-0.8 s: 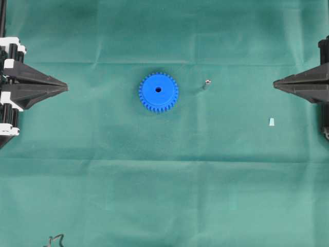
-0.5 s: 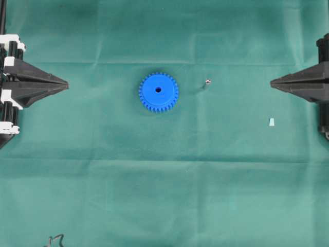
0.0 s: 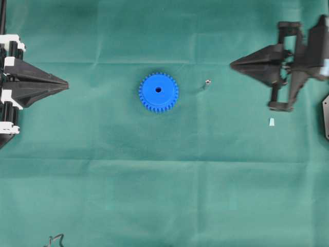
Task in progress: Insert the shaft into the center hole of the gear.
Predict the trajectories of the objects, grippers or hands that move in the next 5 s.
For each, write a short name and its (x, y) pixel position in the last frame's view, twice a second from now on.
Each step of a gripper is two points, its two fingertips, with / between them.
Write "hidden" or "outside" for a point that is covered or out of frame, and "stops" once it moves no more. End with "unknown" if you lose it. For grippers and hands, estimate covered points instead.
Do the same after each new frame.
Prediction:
small metal shaft: (207, 84) (207, 84) (207, 84) (207, 84) (197, 82) (185, 78) (173, 76) (166, 80) (159, 83) (155, 84) (153, 83)
right gripper: (230, 63)/(230, 66) (207, 70)/(205, 91) (206, 73)/(202, 96) (206, 79)/(204, 88) (195, 77)/(194, 84) (183, 74)/(182, 80) (171, 71)/(170, 78) (164, 75)/(163, 81) (157, 78)/(156, 85) (153, 79)/(152, 86) (151, 78)/(150, 85)

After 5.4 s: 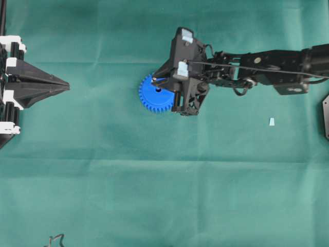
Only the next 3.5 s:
small metal shaft: (154, 81) (155, 82) (155, 82) (156, 83) (157, 84) (159, 88) stops
right gripper: (152, 77)/(151, 83) (153, 77)/(151, 84) (153, 77)/(152, 84) (154, 78)/(152, 85) (155, 79)/(154, 86) (157, 84)/(156, 90) (157, 85)/(156, 91) (161, 77)/(156, 98)

